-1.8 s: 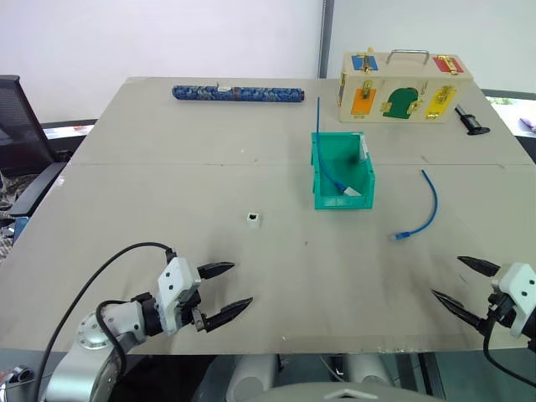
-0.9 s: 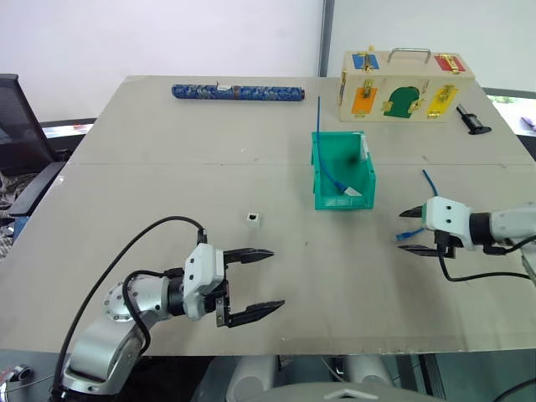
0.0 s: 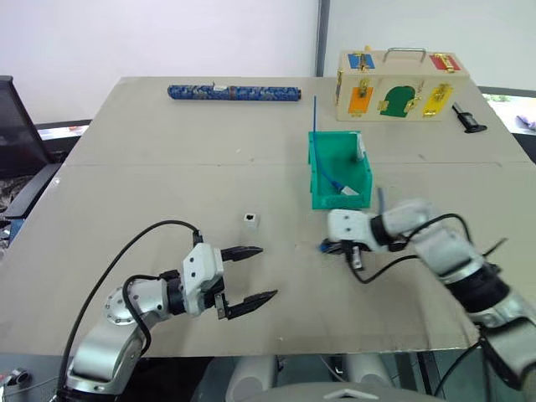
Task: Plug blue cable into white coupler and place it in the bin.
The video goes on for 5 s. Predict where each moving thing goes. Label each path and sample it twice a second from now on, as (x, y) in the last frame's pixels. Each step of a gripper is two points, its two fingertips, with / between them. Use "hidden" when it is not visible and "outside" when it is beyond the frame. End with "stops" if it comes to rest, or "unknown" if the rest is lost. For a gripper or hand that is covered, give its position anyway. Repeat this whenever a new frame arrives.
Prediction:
blue network cable: (368, 230) (355, 233) (343, 236) (345, 230) (365, 213) (382, 191) (387, 177) (391, 164) (395, 161) stops
left gripper: (263, 250)/(278, 291) (278, 241)/(291, 279) (292, 233)/(304, 268) (303, 227)/(311, 256) (313, 223)/(317, 238) (323, 209)/(325, 218) (327, 198)/(328, 208) (331, 188)/(331, 199) (332, 187)/(333, 198) (313, 186)/(320, 207) (257, 202)/(271, 227)
right gripper: (323, 243)/(322, 250) (351, 245)/(343, 267) (379, 246)/(364, 285) (393, 246)/(376, 288) (388, 242)/(367, 274) (372, 223)/(353, 243) (352, 206)/(340, 218) (332, 188)/(327, 193) stops

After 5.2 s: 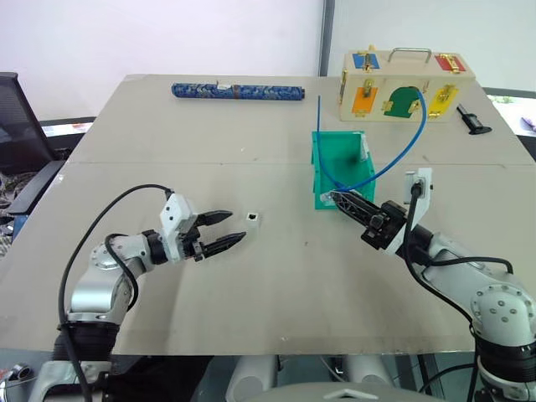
blue network cable: (394, 161) (398, 165) (388, 162) (378, 159) (327, 170) (302, 183) (296, 186) (292, 191) (288, 192) (287, 178) (296, 96)
white coupler: (253, 219) (253, 219) (283, 226) (312, 232) (320, 235) (320, 236) (321, 237) (320, 237) (316, 239) (320, 228) (337, 163)
left gripper: (233, 214)/(246, 233) (248, 206)/(258, 229) (280, 217)/(288, 235) (313, 228)/(319, 242) (320, 232)/(326, 245) (321, 233)/(326, 246) (321, 234)/(326, 247) (321, 235)/(326, 248) (317, 236)/(322, 249) (321, 225)/(326, 237) (341, 165)/(345, 172)
right gripper: (336, 191)/(331, 195) (338, 194)/(333, 199) (342, 203)/(337, 208) (345, 213)/(340, 218) (329, 223)/(325, 230) (324, 227)/(319, 235) (325, 228)/(321, 236) (323, 230)/(320, 237) (319, 230)/(316, 238) (331, 214)/(322, 237) (394, 199)/(364, 224)

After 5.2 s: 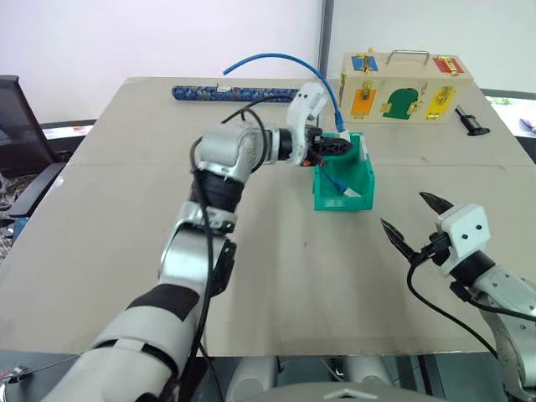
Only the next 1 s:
blue network cable: (299, 63) (319, 126) (322, 141)
white coupler: (344, 137) (349, 171) (352, 180)
left gripper: (348, 142)/(353, 147) (354, 138)/(359, 145) (286, 174)/(305, 192)
right gripper: (420, 193)/(380, 219) (426, 194)/(385, 219) (434, 202)/(398, 229)

